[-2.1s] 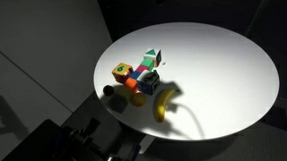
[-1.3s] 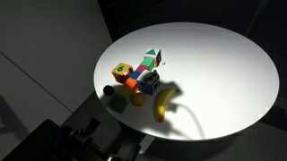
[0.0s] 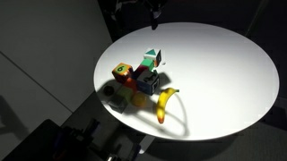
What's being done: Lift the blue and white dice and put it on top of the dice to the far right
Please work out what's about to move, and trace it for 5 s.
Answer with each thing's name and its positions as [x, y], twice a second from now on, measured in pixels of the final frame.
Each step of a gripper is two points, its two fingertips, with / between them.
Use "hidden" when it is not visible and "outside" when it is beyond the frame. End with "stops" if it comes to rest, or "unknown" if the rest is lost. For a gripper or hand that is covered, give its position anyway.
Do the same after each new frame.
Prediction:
gripper: [154, 30]/[125, 30] [153, 51]/[129, 46] [152, 67]/[130, 59] [154, 74]/[133, 66] [154, 74]/[133, 66] [152, 73]/[132, 66] [152, 75]/[134, 69] [153, 77]/[136, 70] [156, 76]/[139, 70] [155, 77]/[138, 72] [155, 82]/[138, 76]

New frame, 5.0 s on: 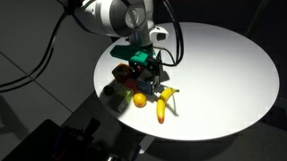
blue and white dice: [148, 82] [148, 82] [148, 82] [148, 83] [149, 83] [149, 79] [149, 69] [150, 57] [150, 52] [152, 51] [152, 52]
gripper: [155, 82]/[138, 76] [154, 83]/[138, 77] [154, 83]/[138, 78] [154, 86]/[138, 81] [150, 85]/[143, 83] [148, 79]/[144, 79] [148, 69]/[144, 68] [148, 56]/[145, 55] [149, 50]/[146, 50] [152, 50]/[149, 50] [152, 50]/[149, 50]

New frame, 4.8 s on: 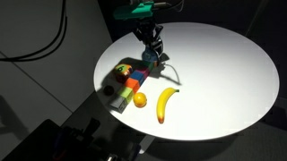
blue and white dice: [152, 51] [152, 52] [151, 52] [152, 50] [152, 48] [152, 46] stops
gripper: [152, 50]/[149, 50] [152, 50]/[149, 50] [150, 50]/[147, 50] [151, 50]/[149, 50] [153, 48]/[150, 48] [153, 45]/[150, 45] [154, 45]/[151, 45] [155, 45]/[150, 45] [159, 44]/[146, 43] [160, 43]/[145, 43] [160, 41]/[145, 41]

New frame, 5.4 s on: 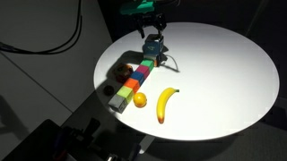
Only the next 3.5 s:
gripper: [160, 38]/[144, 38] [157, 36]/[141, 36] [152, 34]/[135, 34] [147, 32]/[129, 33] [141, 26]/[120, 27] [134, 14]/[111, 16] outside/[101, 0] outside

